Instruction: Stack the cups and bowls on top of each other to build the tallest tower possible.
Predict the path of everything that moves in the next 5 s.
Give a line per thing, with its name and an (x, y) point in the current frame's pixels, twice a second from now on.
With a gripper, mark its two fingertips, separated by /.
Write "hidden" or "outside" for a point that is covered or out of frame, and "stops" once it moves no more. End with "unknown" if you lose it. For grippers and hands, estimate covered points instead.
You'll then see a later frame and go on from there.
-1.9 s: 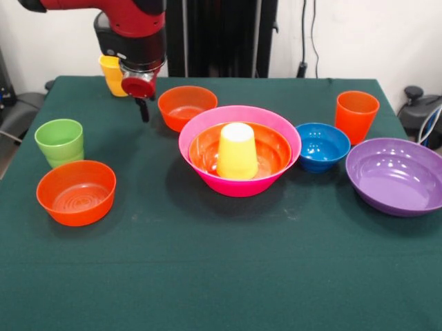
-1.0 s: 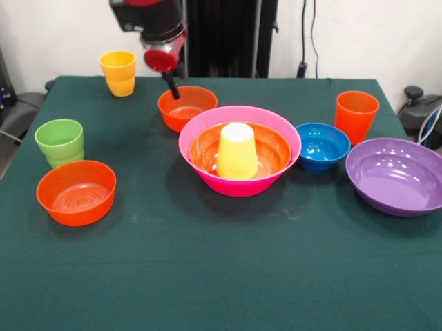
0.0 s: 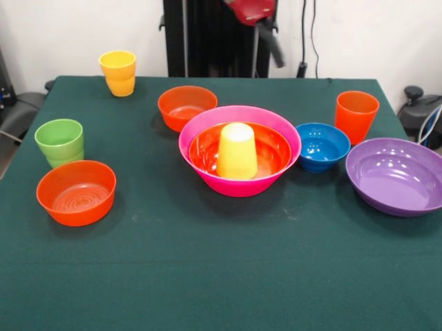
orange cup: (356, 117) (356, 117) (356, 117) (356, 117) (356, 117) (356, 117) (356, 117) (360, 116) (372, 114) (392, 115) (391, 114)
robot gripper: (280, 67)/(281, 61) (347, 74)/(341, 69) (382, 92)/(374, 87) (373, 121)/(369, 115) (352, 133)/(351, 126) (337, 130)/(340, 124) (327, 129)/(332, 122) (334, 128)/(339, 120) (349, 124)/(351, 114) (375, 115)/(371, 107) (391, 109)/(384, 103)

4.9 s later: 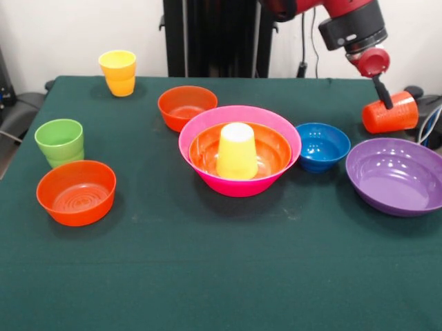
orange cup: (391, 113) (394, 116) (395, 118) (393, 115) (388, 110) (381, 103) (365, 91) (350, 84) (341, 81) (342, 82) (350, 85)
robot gripper: (389, 108)/(384, 101) (395, 113)/(386, 108) (393, 120)/(382, 118) (375, 130)/(363, 129) (352, 148)/(343, 145) (337, 155)/(329, 153) (336, 157)/(327, 154) (336, 155)/(329, 151) (341, 144)/(334, 135) (361, 132)/(353, 125) (366, 131)/(357, 123)

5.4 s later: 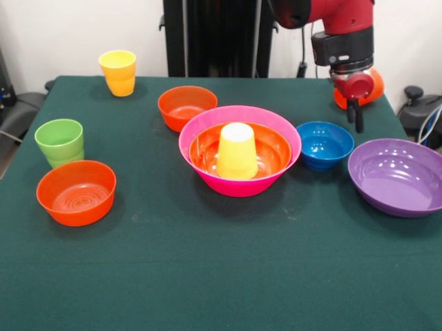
robot gripper: (360, 132)/(351, 123) (365, 131)/(356, 123) (381, 121)/(372, 116) (381, 124)/(370, 119) (372, 132)/(362, 126) (369, 138)/(360, 132) (376, 139)/(366, 134) (382, 141)/(371, 136) (386, 150)/(376, 146) (382, 159)/(372, 154) (375, 161)/(366, 155)

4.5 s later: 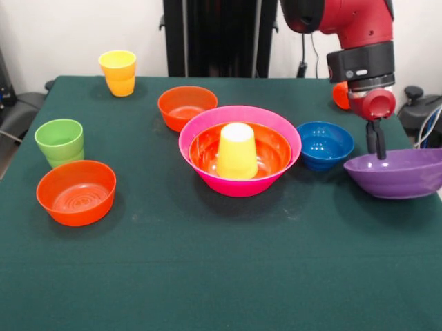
large purple bowl: (401, 172) (402, 170) (403, 168) (405, 170) (410, 181) (410, 181) (405, 179) (395, 178) (389, 173) (385, 170) (384, 172)
robot gripper: (382, 159)/(372, 154) (375, 161)/(366, 155) (370, 162)/(361, 156) (369, 162)/(360, 156) (365, 161)/(357, 154) (365, 159)/(356, 152) (363, 163)/(354, 155) (362, 165)/(355, 157) (360, 166)/(355, 159) stops

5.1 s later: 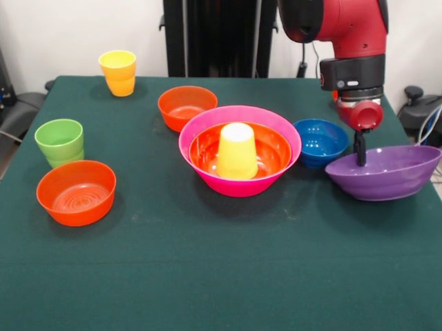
small blue bowl: (319, 143) (319, 143) (312, 137) stops
large purple bowl: (384, 172) (390, 185) (383, 161) (402, 137) (404, 123) (353, 114) (298, 94) (300, 80) (300, 85) (276, 89) (251, 94)
robot gripper: (362, 165)/(358, 159) (367, 158)/(365, 152) (380, 131)/(377, 126) (403, 106)/(399, 102) (404, 91)/(400, 88) (360, 78)/(358, 74) (314, 57)/(313, 53) (310, 42)/(309, 38) (304, 49)/(302, 46) (283, 54)/(282, 49) (260, 58)/(259, 53)

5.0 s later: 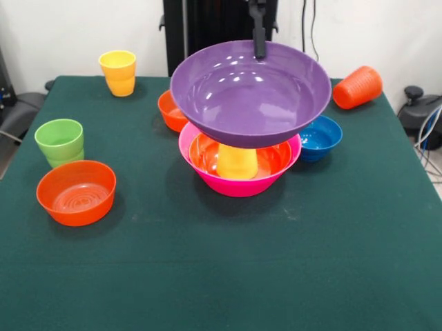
large purple bowl: (251, 94) (249, 103) (255, 105) (252, 104) (241, 102) (228, 99) (228, 99) (228, 103) (233, 108) (240, 110) (242, 112)
robot gripper: (260, 58)/(259, 53) (257, 68)/(256, 63) (262, 70)/(260, 65) (259, 69)/(257, 64) (248, 68)/(247, 63) (238, 66)/(237, 62) (236, 67)/(235, 62) (232, 71)/(231, 66) (237, 76)/(235, 71) (241, 79)/(239, 74) (243, 81)/(241, 76)

